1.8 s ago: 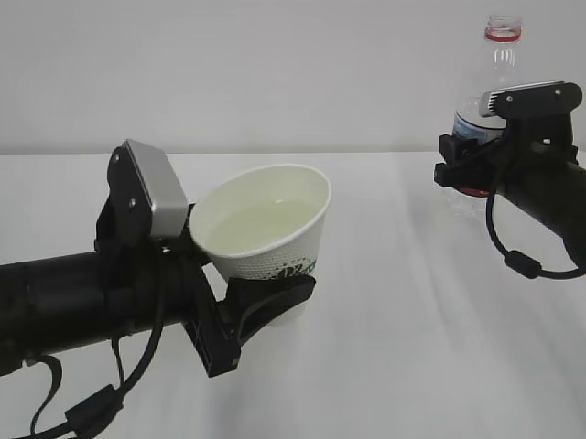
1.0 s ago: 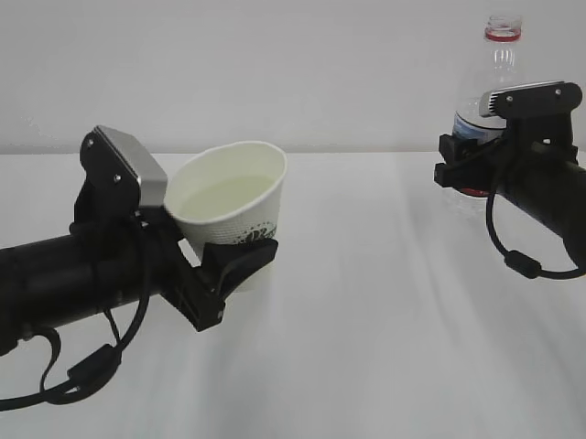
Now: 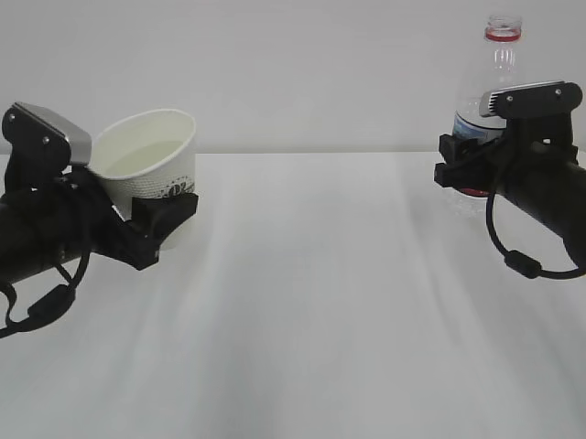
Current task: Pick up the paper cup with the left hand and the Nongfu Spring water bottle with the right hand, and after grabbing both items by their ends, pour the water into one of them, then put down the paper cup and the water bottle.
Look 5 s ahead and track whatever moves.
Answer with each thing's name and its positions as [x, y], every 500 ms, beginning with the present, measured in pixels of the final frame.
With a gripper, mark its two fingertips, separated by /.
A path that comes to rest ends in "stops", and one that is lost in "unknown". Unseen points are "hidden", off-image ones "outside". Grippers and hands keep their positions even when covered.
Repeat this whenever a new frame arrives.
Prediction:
white paper cup: [146, 177] [100, 163] [68, 166] [56, 176] [56, 201] [50, 222] stops
clear water bottle with red label: [483, 121] [483, 121] [483, 121] [483, 121] [483, 121] [483, 122] [483, 122] [483, 122] [483, 122] [483, 122] [480, 141]
robot's left gripper: [150, 177]/[185, 197] [103, 165]/[141, 180] [66, 170]/[106, 177] [59, 182]/[99, 186] [54, 212]/[94, 213] [47, 229]/[87, 228] [47, 229]/[88, 229] [41, 233]/[92, 233] [23, 256]/[76, 256] [4, 252]/[60, 254] [8, 240]/[62, 245]
robot's right gripper: [440, 150]/[478, 142] [440, 150]/[478, 142] [440, 150]/[478, 142] [440, 150]/[478, 142] [440, 151]/[478, 142] [440, 152]/[478, 143] [440, 152]/[478, 143] [440, 152]/[478, 143] [440, 152]/[478, 143] [441, 152]/[478, 144] [437, 172]/[473, 166]

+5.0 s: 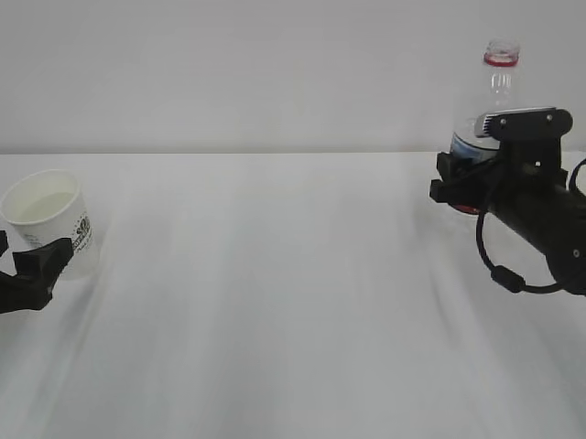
clear water bottle with red label: [480, 141] [472, 154] [469, 162] stops
robot's left gripper: [8, 240]/[62, 245] [9, 240]/[63, 245] [10, 241]/[62, 245] [11, 241]/[62, 245] [9, 237]/[60, 241] [1, 236]/[53, 241] outside/[31, 221] outside outside outside outside
robot's right gripper: [437, 172]/[473, 166] [428, 184]/[462, 178] [422, 183]/[467, 176] [436, 184]/[484, 177] [448, 187]/[498, 182] [462, 197]/[515, 191] [484, 167]/[541, 161] [511, 128]/[572, 120] [547, 96]/outside outside outside

